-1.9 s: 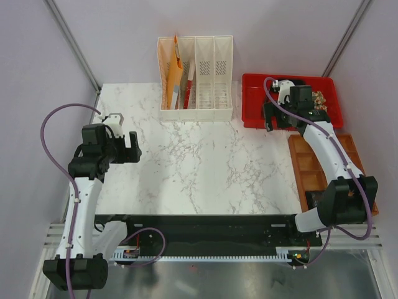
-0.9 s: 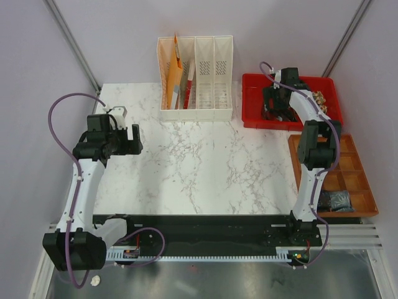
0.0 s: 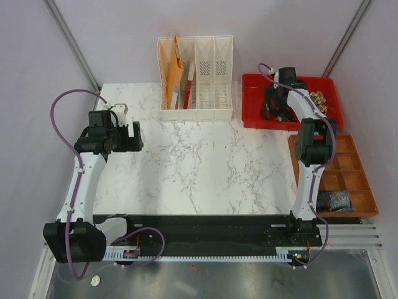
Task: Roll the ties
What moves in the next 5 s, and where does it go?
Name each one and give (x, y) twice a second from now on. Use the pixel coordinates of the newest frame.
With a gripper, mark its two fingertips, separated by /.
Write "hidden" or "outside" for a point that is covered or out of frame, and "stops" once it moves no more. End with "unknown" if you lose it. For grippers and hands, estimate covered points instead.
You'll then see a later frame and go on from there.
dark red patterned tie: (281, 106) (280, 105) (280, 105) (274, 96) (270, 99) (277, 102) (266, 118) (266, 120) (266, 120) (266, 120) (275, 101)
leopard-pattern tie: (313, 103) (313, 103) (313, 103) (296, 106) (281, 105) (284, 106) (281, 109) (281, 108) (281, 107) (281, 107) (285, 108)
robot's left gripper: (121, 144)/(142, 144) (122, 145)/(142, 144) (121, 141)/(141, 142) (123, 137)/(144, 138) (129, 133)/(149, 138) (130, 134)/(150, 139) (131, 136)/(150, 140) (133, 138)/(151, 141) (131, 139)/(150, 141) (130, 138)/(149, 141) (130, 135)/(149, 138)
robot's right gripper: (271, 109)/(289, 105) (280, 113)/(298, 110) (284, 111)/(284, 111) (286, 72)/(286, 72) (261, 75)/(261, 75) (298, 60)/(298, 60) (267, 93)/(279, 92) (274, 80)/(283, 80) (283, 76)/(299, 78) (283, 84)/(292, 86) (300, 54)/(300, 54)

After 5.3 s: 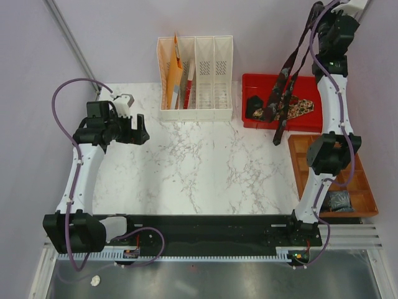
dark red patterned tie: (283, 87) (251, 89) (216, 94) (183, 98) (176, 108) (184, 138) (202, 156) (210, 164) (203, 171) (194, 180) (195, 180)
robot's left gripper: (129, 133)/(148, 136) (127, 123)/(147, 126) (115, 112)/(138, 115) (120, 127)/(142, 131) (122, 123)/(143, 126) (148, 152)/(160, 167) (151, 179)/(157, 196) (158, 186)/(158, 188) (114, 169)/(114, 169) (101, 177)/(101, 177) (101, 164)/(113, 174)
robot's right gripper: (316, 6)/(316, 6) outside (194, 44)/(194, 44) (147, 9)/(147, 9) outside (239, 63)/(239, 63) (255, 82)/(255, 82) (252, 92)/(252, 92) (264, 108)/(264, 108) (270, 174)/(270, 174) (268, 182)/(275, 165)

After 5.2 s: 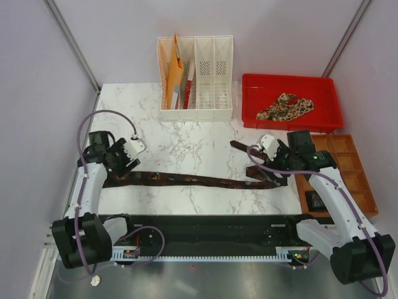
dark red patterned tie: (195, 179) (195, 179) (195, 179) (200, 177) (202, 176) (202, 176) (202, 175) (202, 174) (202, 174) (197, 179) (202, 178)
robot's left gripper: (120, 156)/(129, 169) (138, 159)/(146, 170) (141, 153)/(150, 163) (157, 112)/(169, 130) (181, 122)/(188, 144) (184, 138)/(184, 138) (175, 121)/(175, 121) (183, 117)/(183, 117) (187, 114)/(187, 114) (172, 147)/(175, 155) (163, 176)/(164, 179)
robot's right gripper: (267, 179)/(277, 162) (256, 151)/(264, 145) (251, 151)/(251, 151) (228, 118)/(228, 118) (205, 133)/(205, 133) (203, 140)/(203, 136) (249, 144)/(254, 136) (254, 155)/(262, 146) (232, 153)/(234, 149) (269, 129)/(269, 129) (323, 136)/(323, 136)

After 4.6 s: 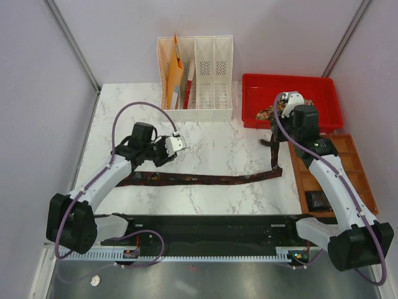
dark red patterned tie: (196, 179) (203, 177) (210, 171) (214, 167) (213, 167) (212, 168) (211, 169) stops
robot's left gripper: (172, 152)/(174, 159) (163, 176)/(164, 179) (161, 169)/(161, 171) (159, 167)/(160, 168) (159, 164)/(160, 168) (158, 162)/(159, 168) (155, 159)/(159, 173) stops
robot's right gripper: (273, 128)/(273, 128) (326, 136)/(326, 136) (359, 147)/(361, 148) (350, 130)/(376, 129) (339, 144)/(359, 139) (318, 171)/(332, 167) (313, 169)/(322, 158) (299, 170)/(306, 161) (300, 170)/(307, 164) (303, 165)/(306, 163) (310, 159)/(310, 159)

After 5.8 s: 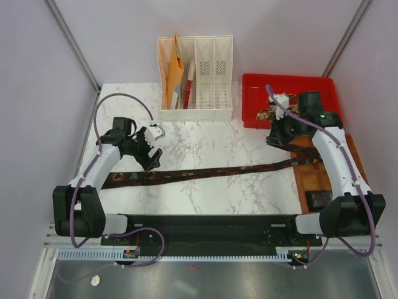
dark red patterned tie: (208, 173) (188, 174) (182, 176) stops
robot's left gripper: (150, 150)/(159, 165) (133, 153)/(147, 162) (122, 164)/(138, 169) (124, 169)/(137, 172) (125, 175)/(137, 178) (126, 178)/(136, 180) (126, 178)/(136, 180) (127, 178)/(135, 179) (131, 176)/(136, 177) (133, 176)/(133, 176) (128, 172)/(128, 172)
robot's right gripper: (267, 141)/(267, 141) (190, 168)/(190, 168) (155, 172)/(160, 165) (170, 177)/(171, 170) (174, 179)/(174, 175) (172, 177)/(172, 177) (165, 176)/(165, 176) (156, 178)/(156, 178) (154, 177)/(154, 177) (155, 178)/(156, 172) (160, 173)/(160, 169)

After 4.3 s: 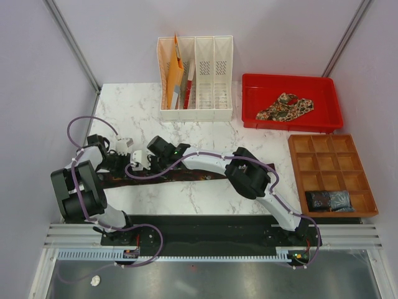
robot's left gripper: (133, 177)/(135, 178) (129, 171)/(129, 171) (125, 173)/(125, 173) (114, 170)/(114, 170) (122, 159)/(133, 164) (148, 159)/(155, 167) (152, 165)/(159, 173) (180, 163)/(185, 172) (193, 156)/(198, 165) (204, 139)/(213, 148) (211, 141)/(221, 148)
robot's right gripper: (154, 178)/(154, 176) (158, 175)/(159, 167) (161, 174)/(162, 168) (162, 175)/(163, 167) (175, 175)/(179, 158) (206, 190)/(206, 171) (231, 198)/(224, 177) (234, 188)/(237, 170) (245, 162)/(257, 153) (228, 167)/(233, 155) (226, 161)/(231, 150)

